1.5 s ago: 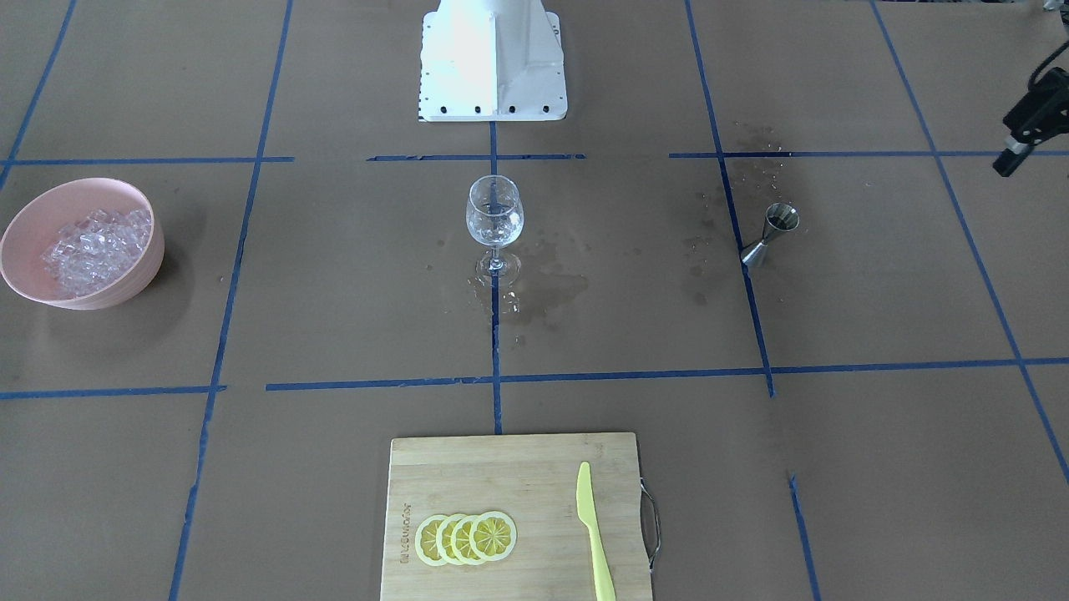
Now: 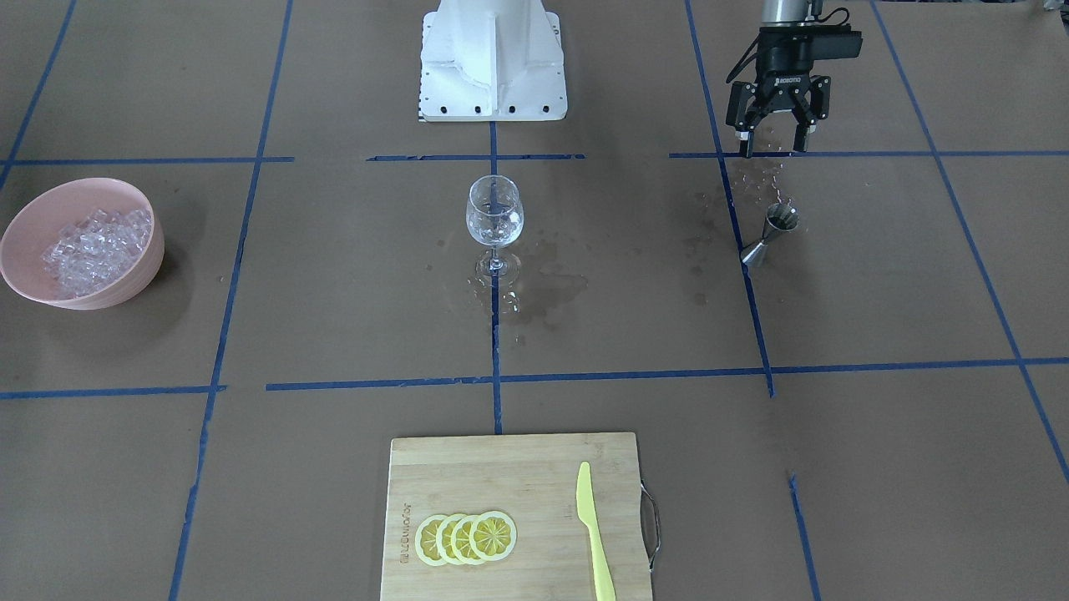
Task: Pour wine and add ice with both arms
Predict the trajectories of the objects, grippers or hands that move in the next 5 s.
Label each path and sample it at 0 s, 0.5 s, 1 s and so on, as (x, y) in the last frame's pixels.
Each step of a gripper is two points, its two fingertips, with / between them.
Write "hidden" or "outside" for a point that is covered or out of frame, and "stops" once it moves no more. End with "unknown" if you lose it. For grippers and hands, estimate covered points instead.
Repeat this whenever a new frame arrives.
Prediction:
steel jigger: (770, 234) (770, 234) (770, 234) (770, 234) (770, 234) (772, 231) (776, 226) (780, 221) (785, 209) (755, 204) (726, 199)
robot's left gripper: (799, 153)/(748, 159) (797, 189)/(746, 196) (790, 211)/(739, 219) (788, 227)/(742, 235) (798, 239)/(758, 247) (786, 247)/(748, 255) (786, 251)/(755, 258) (784, 251)/(770, 254) (791, 233)/(778, 235) (771, 234)/(757, 236) (733, 231)/(717, 233)

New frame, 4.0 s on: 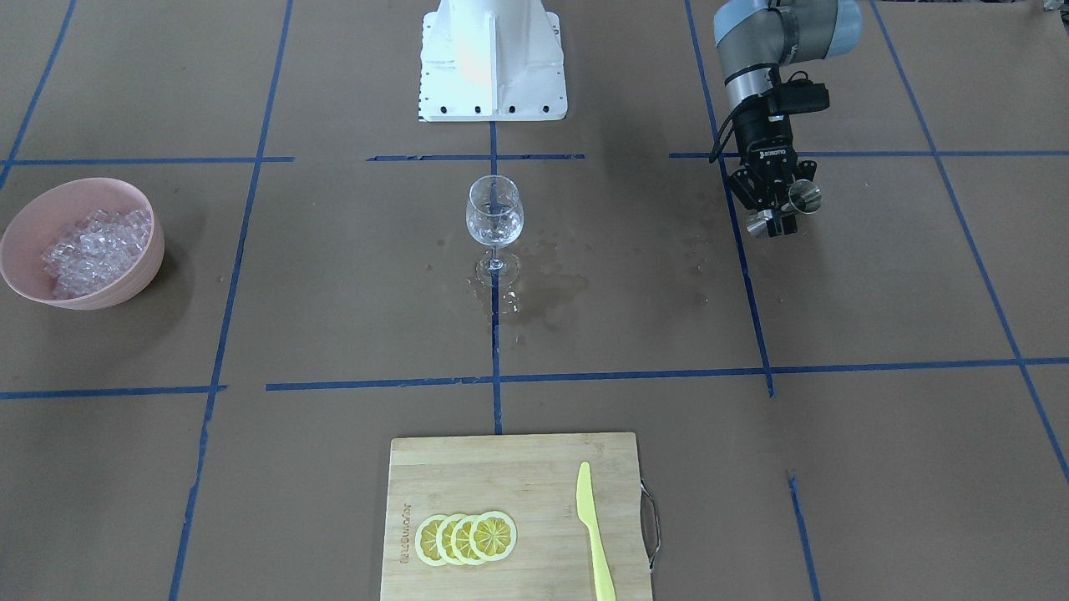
steel jigger: (785, 209) (755, 204) (726, 199) (672, 183) (618, 168) (595, 170) (571, 171) (561, 172) stops
robot's left gripper: (791, 233)/(779, 236) (771, 234)/(757, 236) (733, 231)/(718, 233) (660, 212)/(643, 212) (619, 214)/(602, 214) (602, 217)/(585, 218) (579, 207)/(564, 208) (568, 202)/(554, 203) stops
robot's right gripper: outside outside outside outside outside (21, 237)/outside (41, 230)/outside (52, 229)/outside (65, 232)/(1, 232) stops

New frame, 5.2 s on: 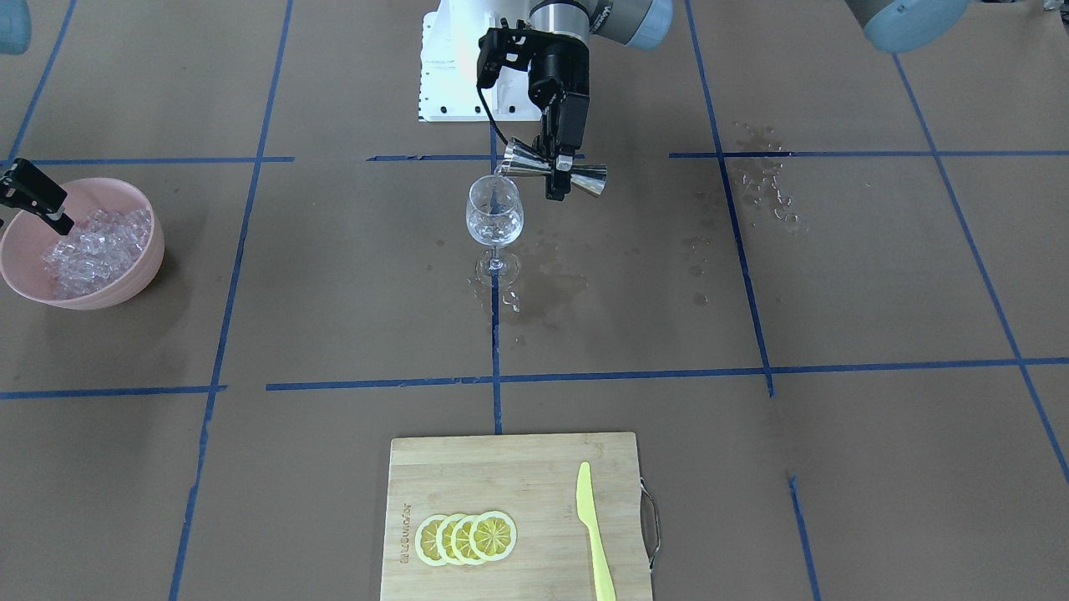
steel jigger: (555, 169) (557, 163) (560, 159) (562, 159) (569, 159) (601, 162) (634, 166) (678, 165) (729, 162) (780, 160) (798, 159)
robot's left gripper: (562, 191)/(557, 198) (565, 179)/(561, 187) (567, 177)/(565, 186) (568, 175)/(565, 184) (579, 177)/(571, 186) (599, 168)/(586, 175) (659, 190)/(647, 196) (746, 191)/(732, 196) (801, 183)/(786, 188) stops
robot's right gripper: (70, 231)/(6, 231) (70, 231)/(7, 230) (71, 230)/(8, 229) (71, 230)/(8, 229) (72, 230)/(9, 229) (73, 229)/(10, 228) (74, 228)/(11, 227) (78, 230)/(15, 229) (87, 243)/(23, 242) (120, 243)/(60, 243) (120, 245)/(73, 244)

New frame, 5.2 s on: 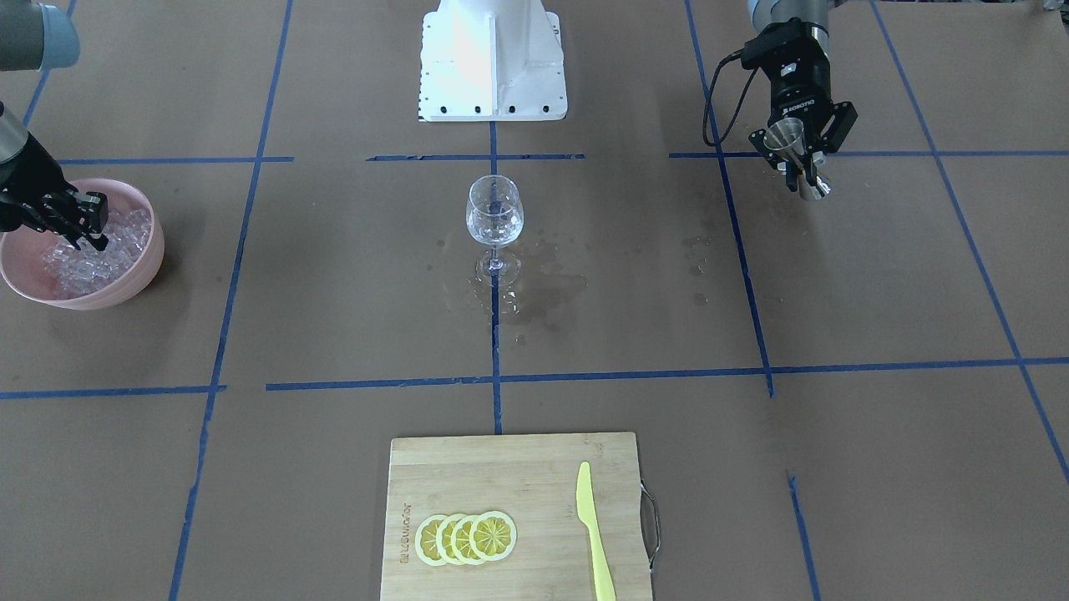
steel jigger: (798, 159) (791, 159) (783, 160) (783, 174) (787, 185) (794, 188) (802, 190) (807, 193) (808, 196) (804, 199) (801, 202)
clear ice cube: (90, 247) (82, 241) (74, 235) stops
robot's left gripper: (810, 182)/(794, 186) (809, 182)/(793, 187) (791, 185)/(775, 186) (786, 204)/(771, 202) (783, 216)/(768, 215) (783, 224)/(768, 224) (813, 225)/(798, 226) (815, 222)/(801, 221) (808, 222)/(796, 220) (806, 227)/(792, 226) (803, 229)/(790, 229)
robot's right gripper: (111, 247)/(87, 246) (102, 244)/(86, 244) (92, 236)/(76, 236) stops

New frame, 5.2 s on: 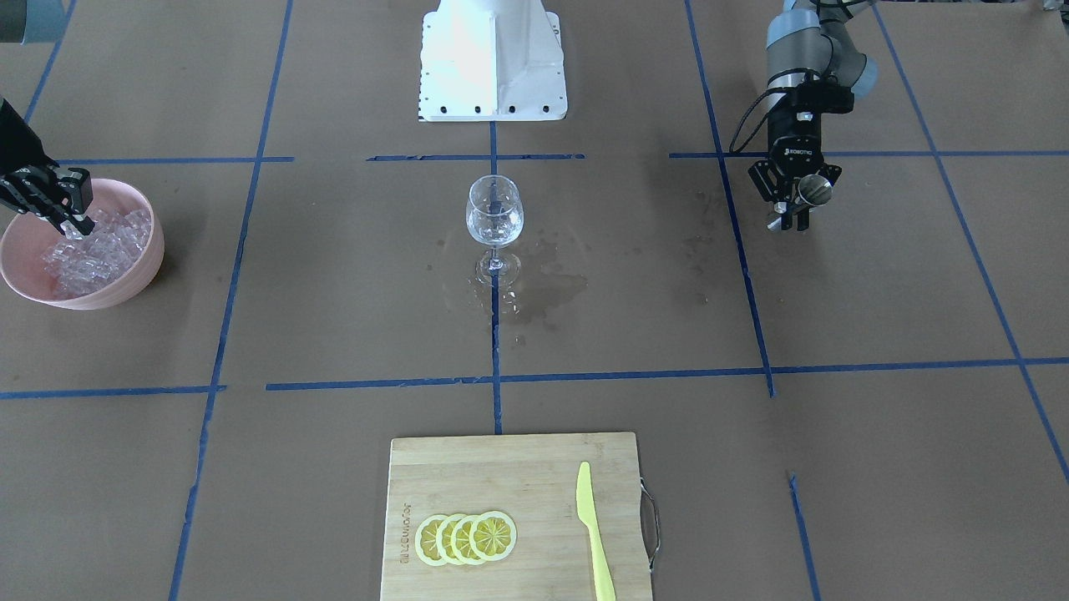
steel jigger: (800, 204) (791, 209) (783, 214) (778, 217) (778, 217) (778, 217) (778, 218) stops
clear ice cube: (74, 230) (74, 230) (74, 230) (74, 230) (74, 230) (74, 230) (78, 227) (84, 222) (97, 217) (115, 211) (177, 208)
robot's left gripper: (800, 230)/(787, 230) (789, 239)/(776, 238) (784, 241)/(771, 240) (782, 241)/(769, 241) (782, 241)/(769, 241) (781, 242)/(768, 241) (781, 242)/(768, 241) (782, 242)/(767, 241) (783, 242)/(767, 241) (785, 242)/(765, 242) (789, 242)/(755, 240)
robot's right gripper: (93, 232)/(77, 232) (93, 232)/(77, 232) (93, 232)/(77, 232) (93, 232)/(77, 232) (93, 232)/(77, 232) (93, 232)/(77, 232) (93, 232)/(77, 232) (99, 230)/(83, 230) (114, 216)/(98, 218) (152, 213)/(137, 217) (194, 212)/(179, 217)

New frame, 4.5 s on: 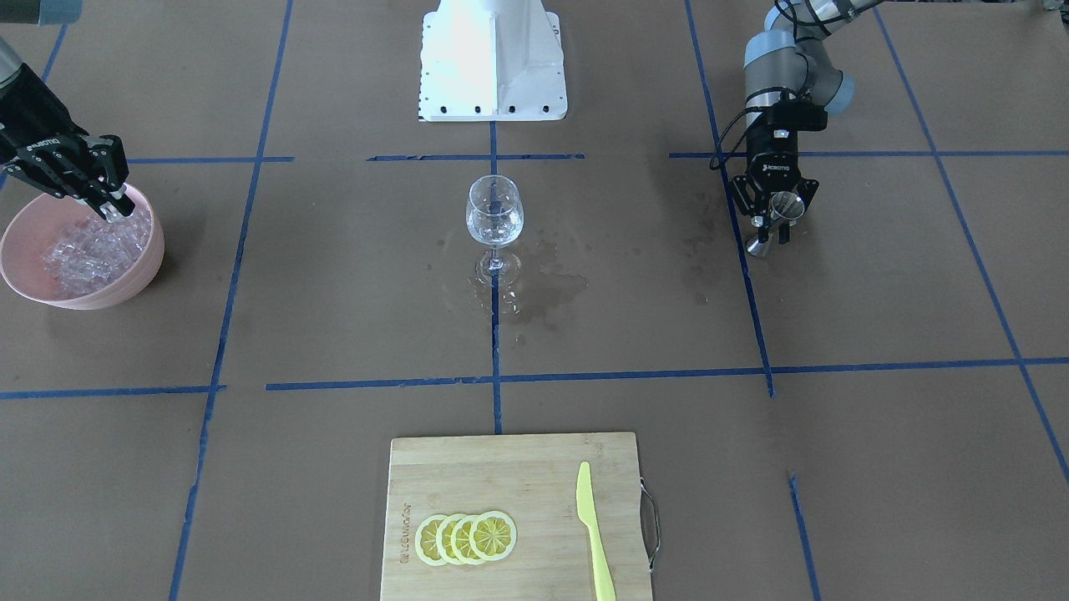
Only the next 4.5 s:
clear ice cube: (117, 210) (184, 207) (253, 202) (326, 191) (399, 180) (439, 191) (473, 205) (494, 214) stops
robot's left gripper: (786, 242)/(765, 242) (789, 242)/(753, 240) (794, 232)/(739, 226) (802, 227)/(747, 219) (812, 199)/(758, 188) (825, 163)/(773, 148) (826, 135)/(772, 120) (830, 127)/(775, 113) (836, 121)/(780, 106) (877, 122)/(816, 103)
robot's right gripper: (157, 213)/(141, 217) (199, 212)/(184, 216) (268, 201)/(254, 207) (347, 184)/(332, 192) (414, 177)/(398, 185) (475, 172)/(460, 179) (500, 168)/(484, 175) (525, 159)/(487, 175) (523, 147)/(460, 172) (433, 183)/(366, 201)

